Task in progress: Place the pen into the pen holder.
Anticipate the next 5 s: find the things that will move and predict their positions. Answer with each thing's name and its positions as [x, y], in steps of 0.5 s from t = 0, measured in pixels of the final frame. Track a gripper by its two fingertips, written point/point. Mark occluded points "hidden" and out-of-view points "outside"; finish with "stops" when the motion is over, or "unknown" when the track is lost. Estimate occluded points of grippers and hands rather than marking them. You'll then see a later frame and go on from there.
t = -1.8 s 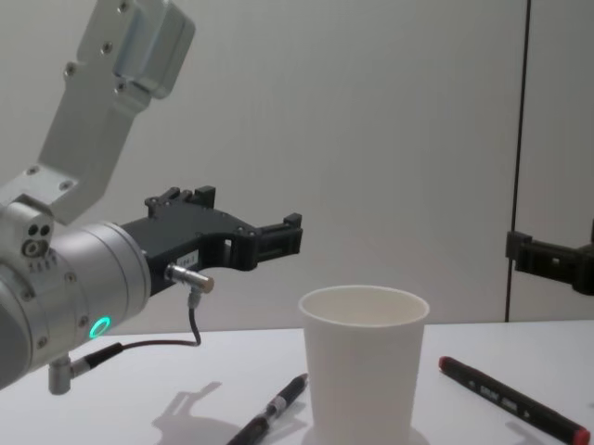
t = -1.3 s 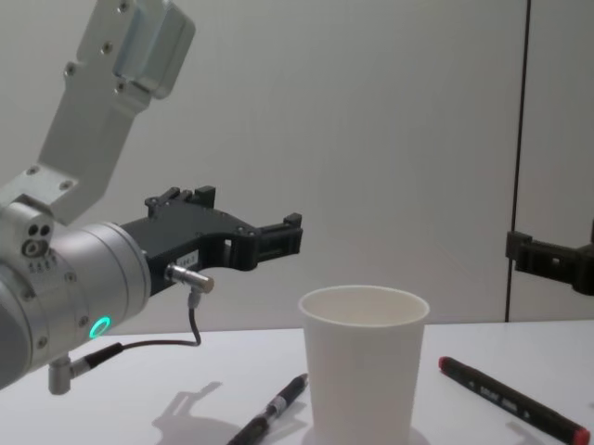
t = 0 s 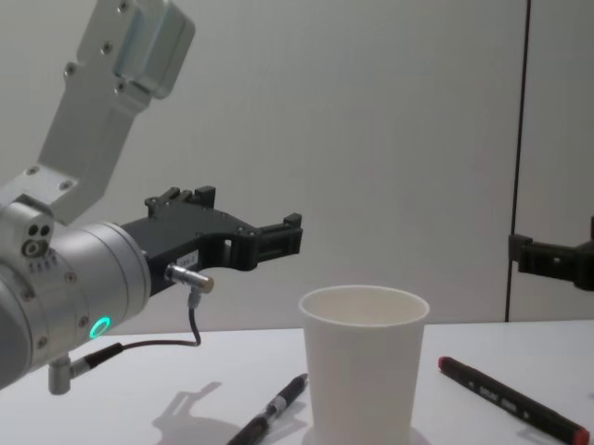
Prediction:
right gripper: [515, 248]/[592, 230] [499, 262]/[571, 237] [472, 278]/[530, 253] [436, 304]/[479, 280] [413, 333]/[456, 303] [413, 345]/[456, 314] [423, 357]/[466, 326] [438, 366]/[470, 340] [451, 369]/[468, 354] [459, 369]/[466, 361] [455, 363]/[463, 355]

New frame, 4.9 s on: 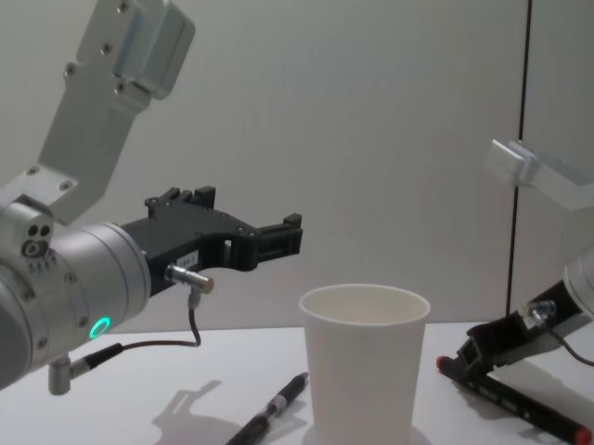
black marker with red ends: [513, 400] [492, 369] [457, 288] [422, 207] [395, 161] [377, 180] [356, 158] [366, 129] [377, 100] [360, 201] [326, 215]
right gripper: [459, 369]/[466, 361] [442, 338]/[449, 330] [415, 252]/[422, 244] [388, 165]/[396, 159] [363, 116]/[371, 111] [337, 134]/[347, 130] [308, 111]/[322, 103] [317, 76]/[332, 68] [327, 41]/[343, 32] [318, 148]/[331, 143] [290, 164]/[304, 159]

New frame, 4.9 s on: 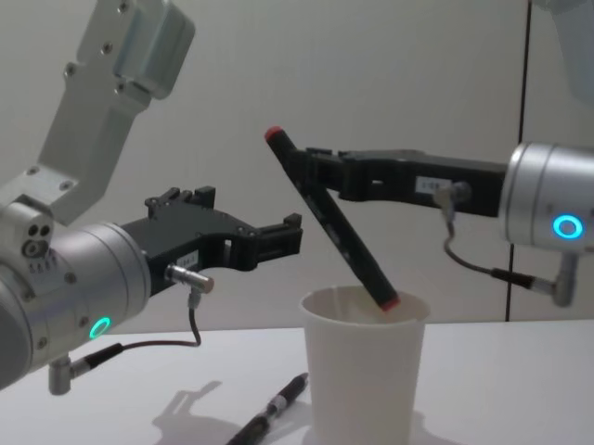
black marker with red ends: [332, 219] [303, 199] [329, 201] [342, 219] [334, 313] [356, 333] stops
left gripper: [207, 202]/[295, 234] [207, 202]/[295, 234] [207, 202]/[295, 234] [207, 202]/[295, 234] [207, 202]/[295, 234] [207, 202]/[295, 234] [207, 203]/[295, 234] [205, 205]/[293, 236] [192, 229]/[278, 258] [174, 269]/[259, 296] [177, 313]/[260, 340]
right gripper: [296, 168]/[310, 163] [267, 146]/[281, 143] [294, 148]/[308, 144] [309, 144]/[327, 139] [301, 140]/[341, 136] [300, 138]/[362, 131] [353, 119]/[417, 113] [446, 109]/[514, 105] [543, 101]/[584, 98] outside outside

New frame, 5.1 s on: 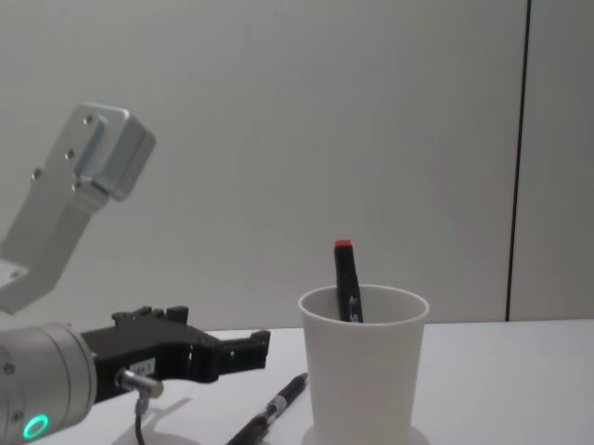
left gripper: [179, 322]/[262, 350] [189, 356]/[273, 387] [199, 386]/[285, 419] [208, 398]/[296, 429] [211, 402]/[298, 433] [212, 403]/[300, 435] [217, 405]/[296, 434] [230, 409]/[283, 428] [242, 413]/[270, 423] [249, 415]/[261, 419] [248, 415]/[257, 418]

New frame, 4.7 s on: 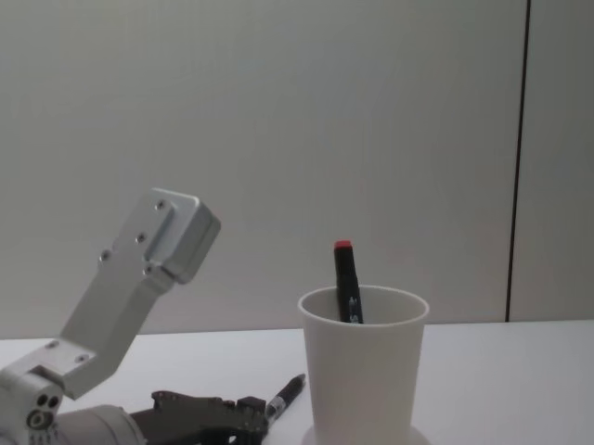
left gripper: [250, 415]/[258, 418] [247, 415]/[256, 418] [239, 411]/[248, 414] [225, 402]/[238, 406] [215, 393]/[245, 405] [198, 386]/[266, 410] [190, 395]/[276, 424] [188, 403]/[278, 432] [188, 410]/[278, 439] [188, 417]/[278, 443] [200, 421]/[271, 443]

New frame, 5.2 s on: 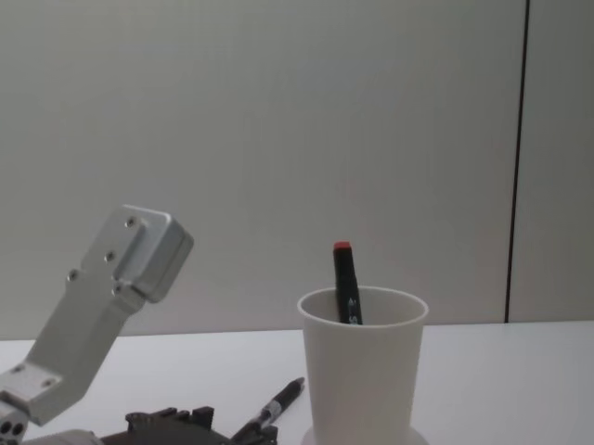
black ballpoint pen: [259, 421] [255, 421] [252, 421] [250, 420] [241, 362] hidden hidden hidden hidden hidden hidden
left gripper: [204, 423]/[268, 443] [212, 428]/[252, 442] [218, 432]/[239, 439] [217, 431]/[238, 438] [209, 373]/[231, 381] outside outside outside outside outside outside

